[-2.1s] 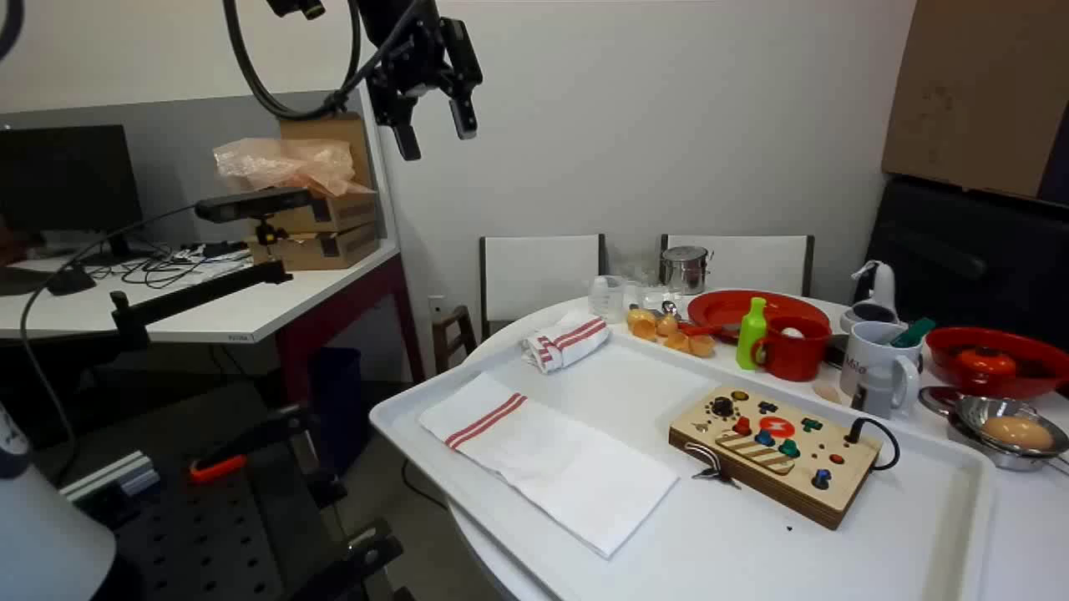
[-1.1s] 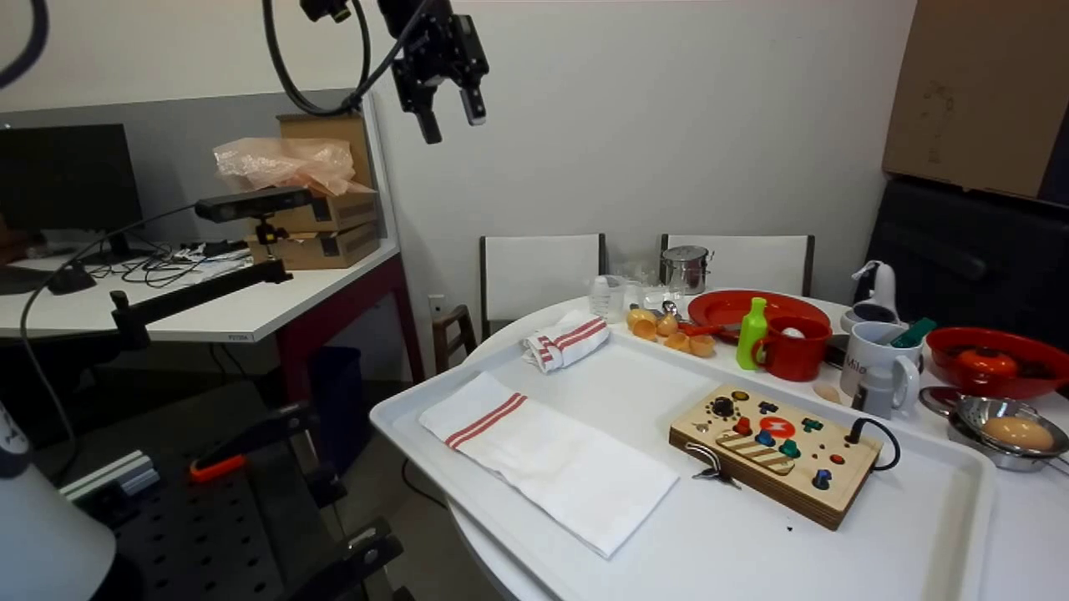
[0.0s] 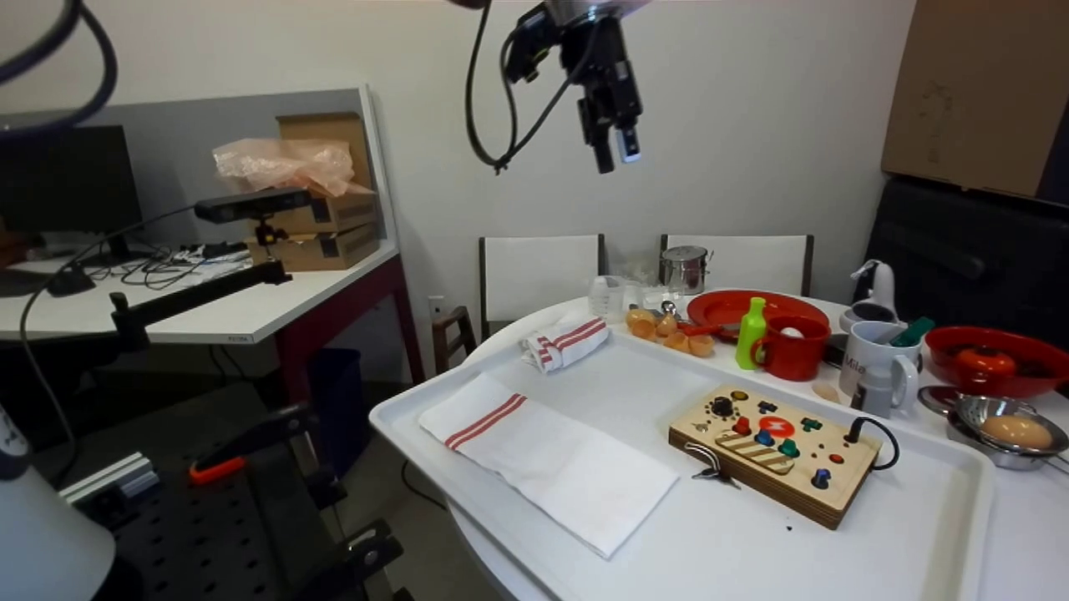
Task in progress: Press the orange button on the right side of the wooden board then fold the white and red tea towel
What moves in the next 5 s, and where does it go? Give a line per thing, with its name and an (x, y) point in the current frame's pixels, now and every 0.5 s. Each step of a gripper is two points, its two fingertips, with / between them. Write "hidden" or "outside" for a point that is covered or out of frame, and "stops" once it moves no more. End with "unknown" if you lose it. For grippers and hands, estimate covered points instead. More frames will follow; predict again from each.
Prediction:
gripper: (637, 162)/(614, 173) (602, 155)/(582, 165) (640, 177)/(611, 182) (740, 243)/(699, 241) (768, 266)/(725, 261) (770, 274)/(722, 266) (837, 325)/(772, 302) (847, 352)/(804, 334) (840, 361)/(837, 359) (838, 388)/(837, 388) (828, 405)/(828, 405)

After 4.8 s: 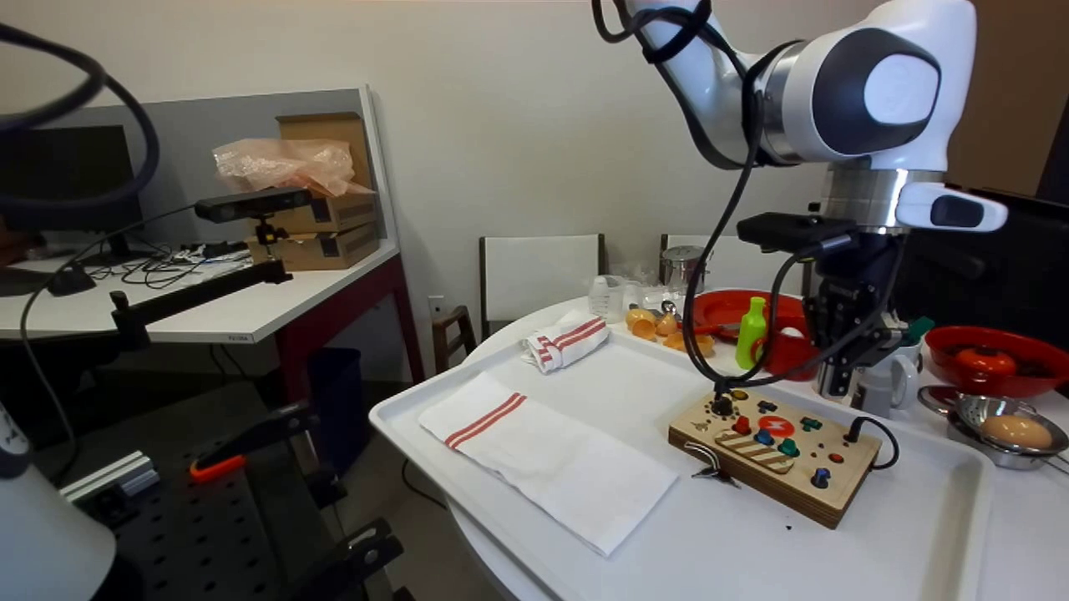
gripper: (833, 399)/(832, 399) (824, 408)/(824, 407) (817, 413)/(817, 413) (804, 433)/(803, 433) (827, 430)/(826, 429) (835, 444)/(834, 444) (846, 448)/(845, 448) (843, 453)/(842, 452) (840, 455)/(840, 454) stops

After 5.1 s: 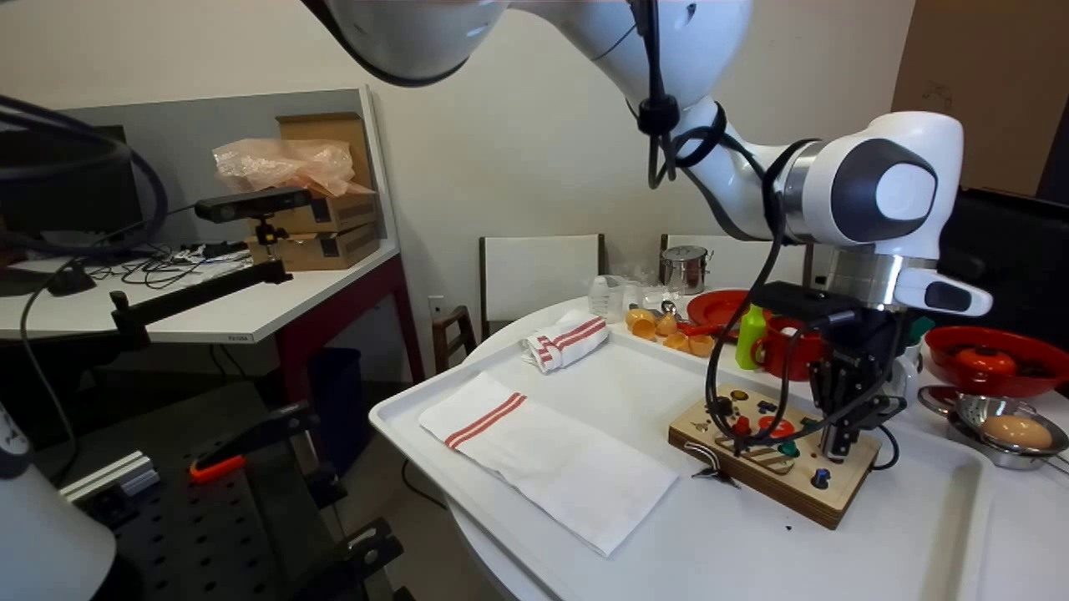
gripper: (835, 458)/(834, 458) (847, 459)/(847, 458) (863, 454)/(862, 454) (849, 463)/(849, 463) (844, 469)/(843, 468) (848, 461)/(848, 461) (842, 464)/(841, 464) (838, 464)/(837, 464) (833, 464)/(832, 464) (829, 464)/(829, 464) (838, 450)/(838, 449)

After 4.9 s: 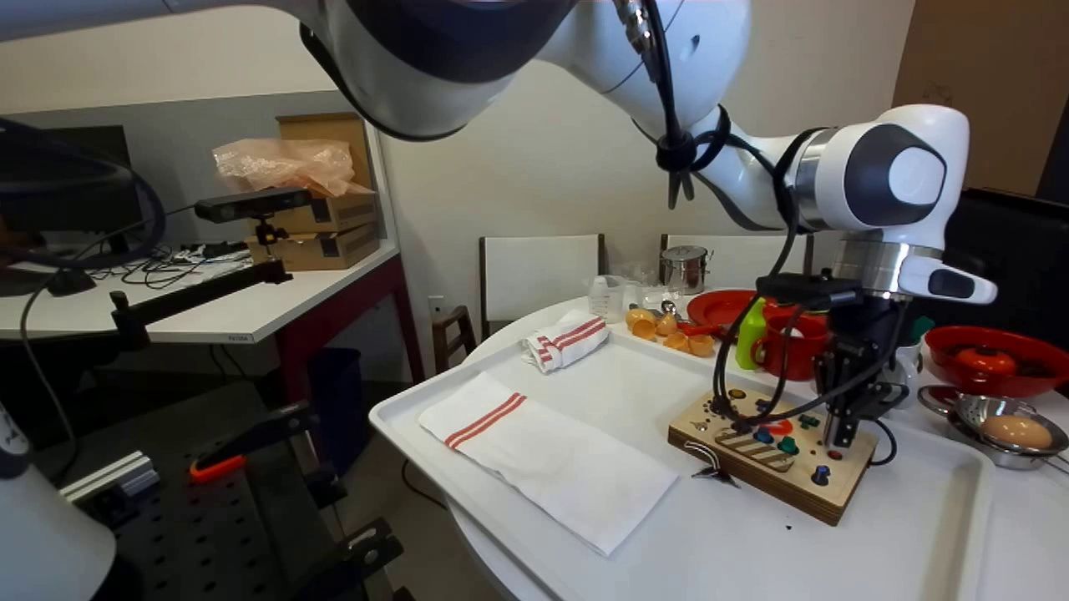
gripper: (837, 451)/(837, 451) (839, 449)/(838, 448) (833, 456)/(833, 456) (834, 454)/(834, 454) (855, 413)/(855, 413) (851, 381)/(850, 381) (856, 387)/(856, 387) (859, 379)/(858, 379) (856, 379)/(855, 378) (857, 377)/(856, 376) (865, 366)/(865, 366)

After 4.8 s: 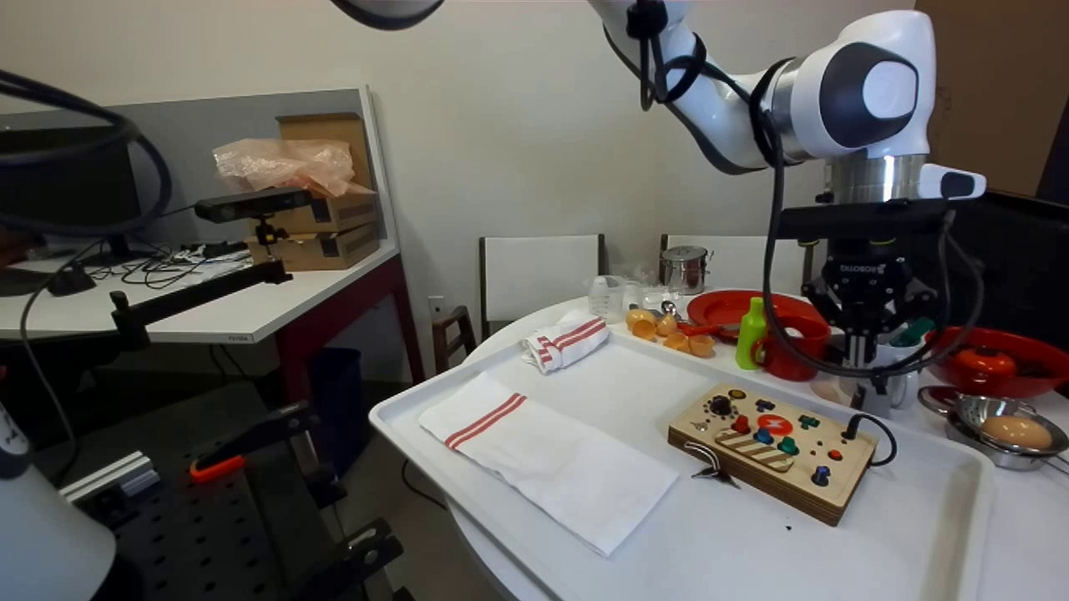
gripper: (862, 367)/(861, 367) (874, 381)/(873, 381) (870, 384)/(869, 384) (856, 398)/(855, 398) (843, 393)/(827, 388) (927, 402)/(838, 388) (939, 450)/(846, 431) (893, 439)/(795, 405) (860, 427)/(770, 394) (733, 427)/(665, 395) (671, 466)/(603, 430)

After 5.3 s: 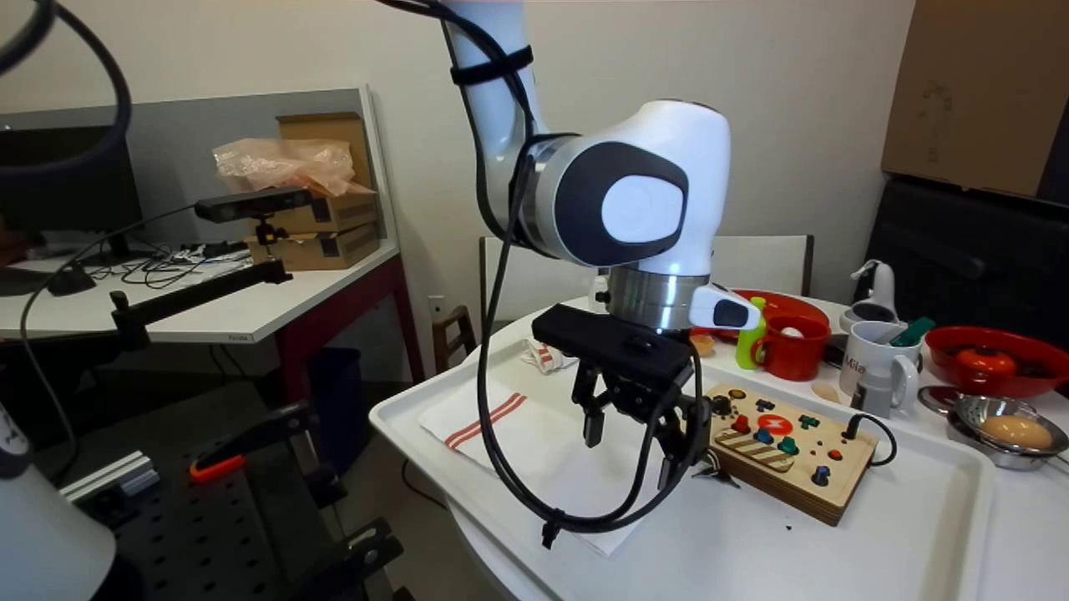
white tea towel with red stripes: (545, 457) (545, 457) (545, 457) (547, 458) (549, 459) (550, 458) (536, 448) (523, 439) (521, 438) (517, 431) (506, 422)
gripper: (664, 487)/(596, 447) (666, 486)/(599, 449) (691, 512)/(624, 472) (686, 522)/(633, 489) (664, 502)/(652, 494) (657, 484)/(652, 481) (611, 435)/(607, 433) (547, 407)/(543, 406) (543, 405)/(539, 403) (535, 400)/(531, 398) (503, 380)/(500, 378)

